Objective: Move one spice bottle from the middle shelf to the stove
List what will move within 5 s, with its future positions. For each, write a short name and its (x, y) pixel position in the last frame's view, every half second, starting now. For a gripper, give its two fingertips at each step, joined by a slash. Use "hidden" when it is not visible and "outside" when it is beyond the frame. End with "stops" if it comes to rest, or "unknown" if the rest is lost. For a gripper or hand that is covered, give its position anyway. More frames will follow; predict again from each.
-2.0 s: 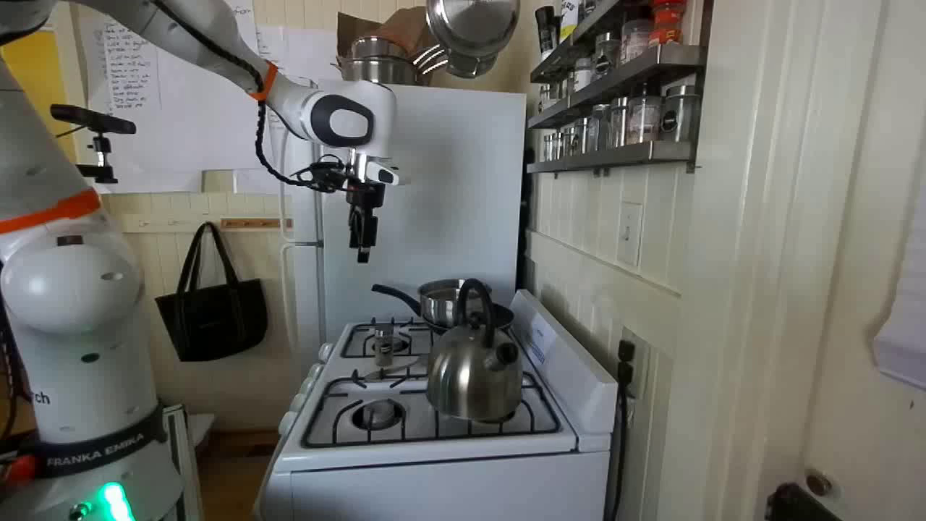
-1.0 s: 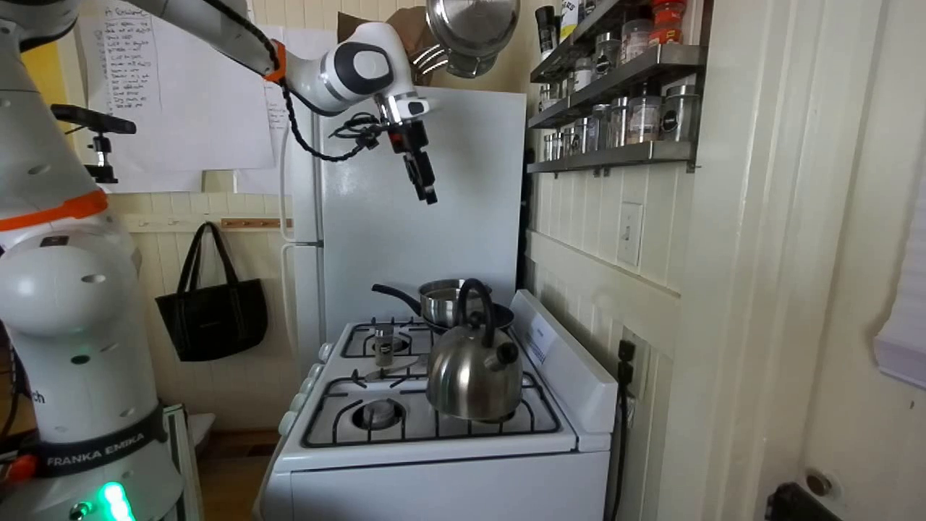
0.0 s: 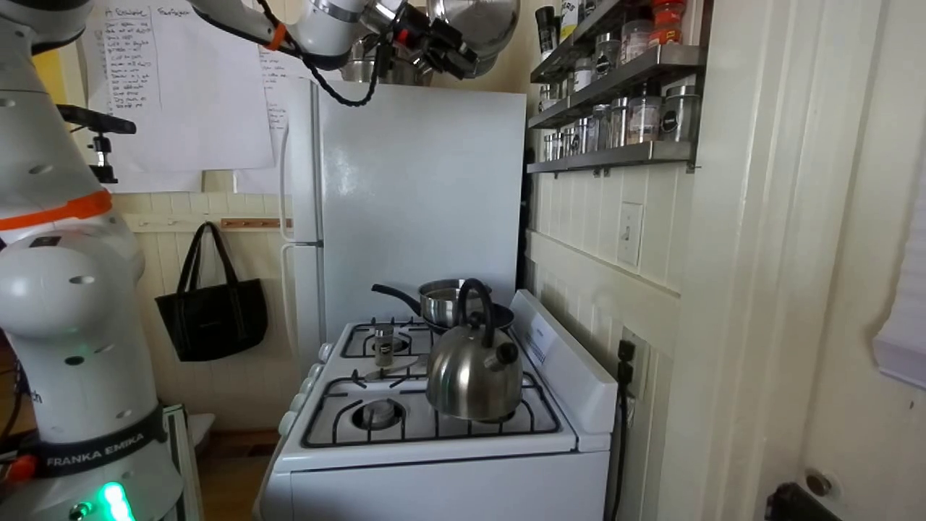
gripper: (476, 59)/(464, 75) (482, 58)/(471, 75) (523, 56)/(507, 71) (543, 63)/(526, 79) (560, 59)/(542, 74) (575, 74)/(555, 86) (585, 75)/(564, 86) (589, 77)/(572, 86) (591, 79)/(574, 87) stops

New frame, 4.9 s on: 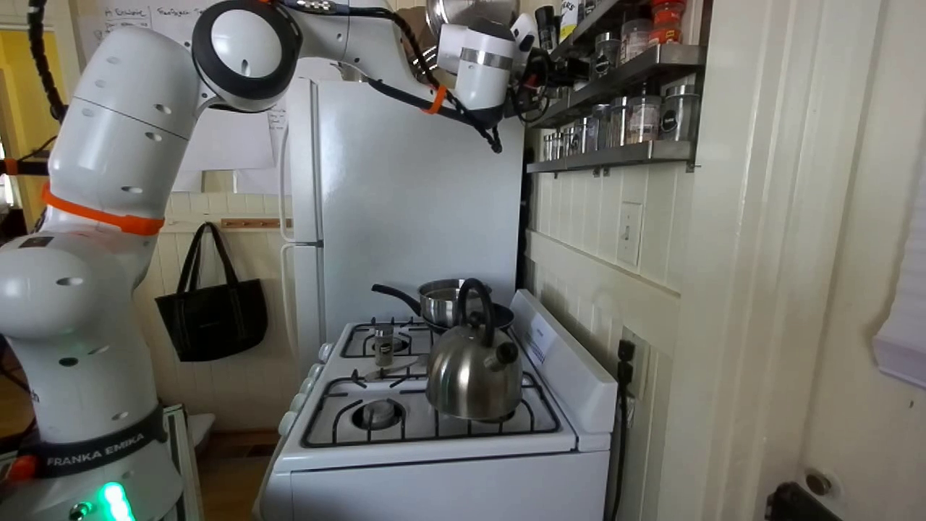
gripper: (597, 78)/(580, 84) (596, 82)/(585, 86) (592, 80)/(582, 84) (585, 74)/(576, 81) (584, 74)/(576, 83) (588, 73)/(579, 82) (588, 72)/(579, 82) (585, 74)/(576, 87) (581, 76)/(572, 92) stops

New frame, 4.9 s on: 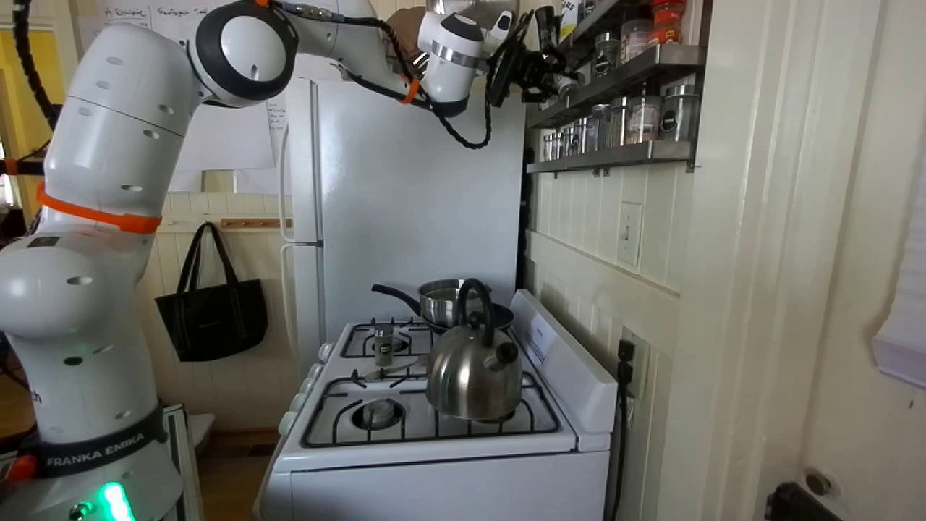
spice bottle with white label: (566, 80) (564, 80) (556, 82) (539, 78) (516, 70) (492, 62) (476, 88) (462, 122) (451, 154) (461, 168) (465, 186)
gripper: (576, 78)/(567, 94) (574, 76)/(566, 93) (569, 66)/(562, 84) (559, 61)/(550, 79) (544, 63)/(533, 79) (516, 71)/(502, 80) (483, 68)/(468, 69) (479, 118)/(467, 114) (459, 164)/(450, 156) (469, 162)/(460, 157) (478, 197)/(472, 195)

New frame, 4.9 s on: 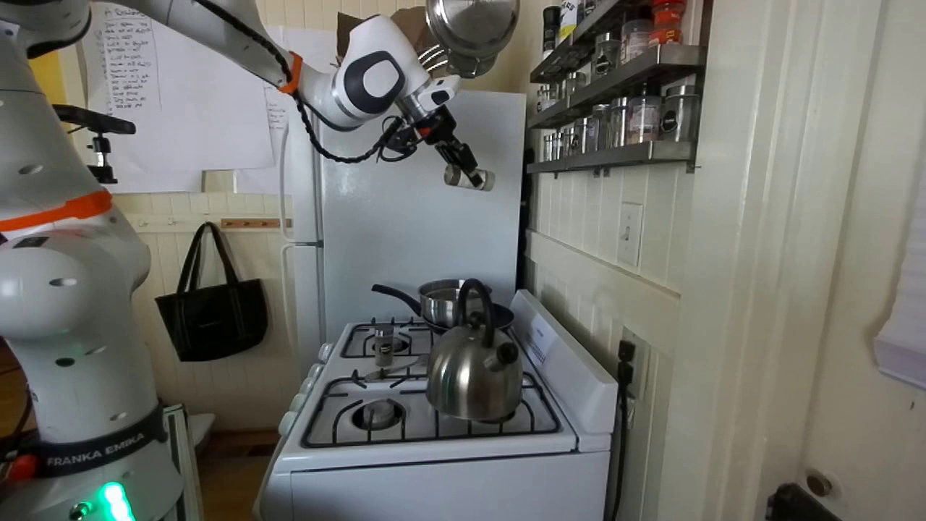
spice bottle with white label: (469, 178) (454, 207) (442, 231) (432, 247) (422, 264) (414, 278) (409, 291) (400, 310) (388, 333) (374, 314) (360, 295)
gripper: (478, 185)/(471, 183) (462, 222)/(458, 219) (454, 230)/(450, 226) (445, 244)/(442, 241) (430, 271)/(429, 267) (420, 289)/(421, 280) (414, 300)/(416, 290) (393, 324)/(397, 314) (381, 338)/(386, 328) (362, 328)/(367, 319) (350, 309)/(358, 302)

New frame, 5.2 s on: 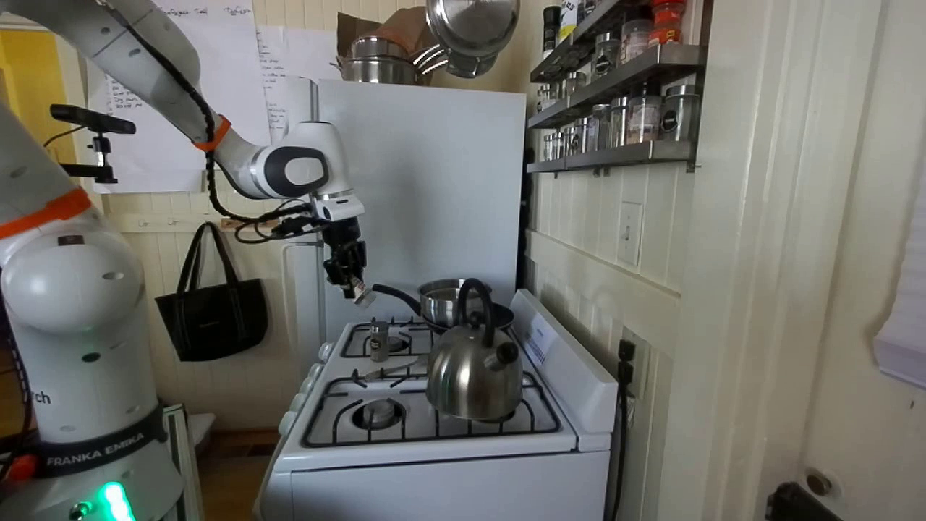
spice bottle with white label: (354, 288) (353, 295) (347, 325) (344, 343) (339, 351) (335, 354) (323, 353) (308, 350) (294, 348) (289, 343) (313, 335)
gripper: (351, 298)/(359, 291) (350, 300)/(358, 292) (342, 337)/(351, 329) (343, 355)/(352, 346) (338, 361)/(345, 353) (331, 363)/(339, 354) (333, 358)/(340, 347) (317, 357)/(327, 348) (293, 353)/(308, 347) (289, 343)/(305, 341) (310, 337)/(324, 334)

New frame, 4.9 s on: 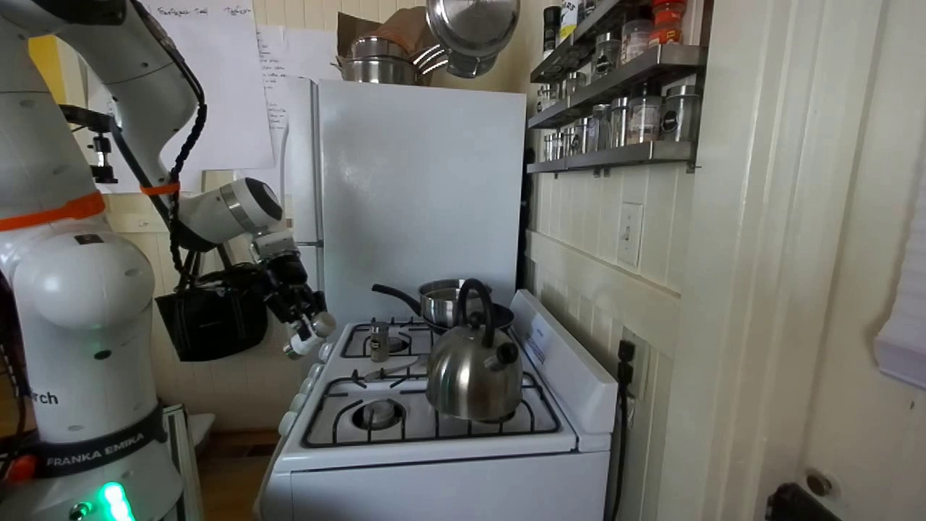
spice bottle with white label: (308, 336) (327, 332) (343, 328) (348, 328) (353, 330) (357, 331) (361, 334) (365, 339) stops
gripper: (310, 337)/(324, 334) (326, 332)/(338, 330) (349, 325)/(357, 322) (351, 326)/(357, 321) (354, 327)/(360, 323) (360, 327)/(364, 322) (364, 331)/(368, 327) (368, 336)/(371, 331) stops

